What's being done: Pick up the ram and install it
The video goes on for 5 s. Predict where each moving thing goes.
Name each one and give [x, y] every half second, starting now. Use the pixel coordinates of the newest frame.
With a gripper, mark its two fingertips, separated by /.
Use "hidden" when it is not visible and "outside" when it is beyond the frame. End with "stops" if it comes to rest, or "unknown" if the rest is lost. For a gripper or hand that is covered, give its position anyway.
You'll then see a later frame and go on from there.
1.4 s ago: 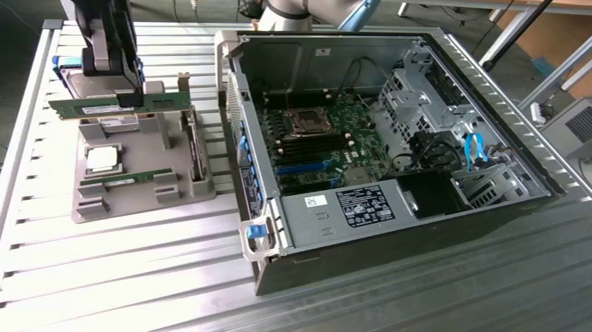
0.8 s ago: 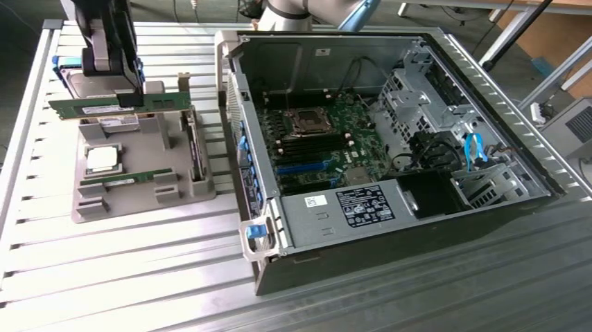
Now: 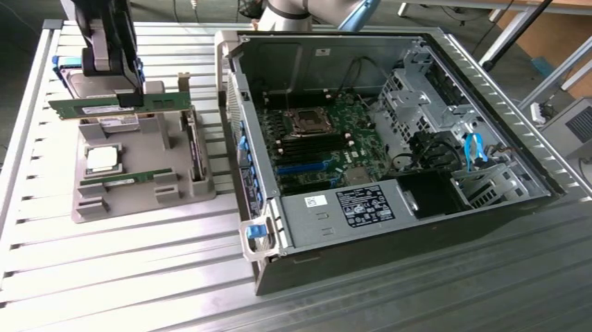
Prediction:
green RAM stick: [122, 105] [131, 105] [138, 104] [142, 104] [143, 104] [143, 104] [150, 104] [159, 103] [168, 102] [178, 102] [186, 101]
robot gripper: [131, 105]/[132, 100] [141, 105]/[142, 99] [148, 104]/[149, 99] [152, 104]/[153, 99] [153, 104]/[154, 99] [153, 104]/[154, 99] [160, 104]/[161, 98] [169, 103]/[169, 98] [178, 103]/[178, 97] [187, 102]/[187, 97] [195, 101]/[195, 96]

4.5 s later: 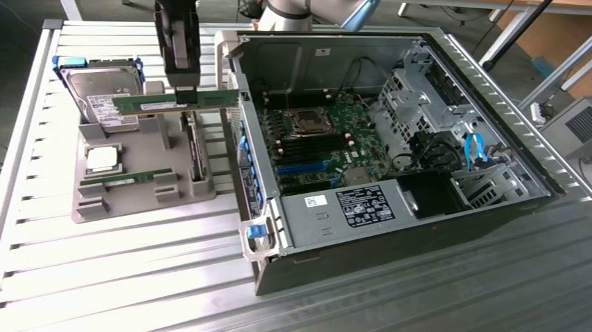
green RAM stick: [178, 102] [186, 101] [190, 101] [194, 101] [195, 101] [195, 101] [195, 101] [201, 101] [216, 100] [259, 97] [291, 96]
robot gripper: [187, 102]/[187, 97] [195, 101]/[195, 96] [200, 101]/[200, 96] [204, 101]/[204, 96] [205, 101]/[205, 96] [205, 101]/[205, 96] [205, 101]/[205, 96] [211, 101]/[211, 96] [226, 101]/[226, 95] [270, 98]/[269, 93] [302, 97]/[301, 91]

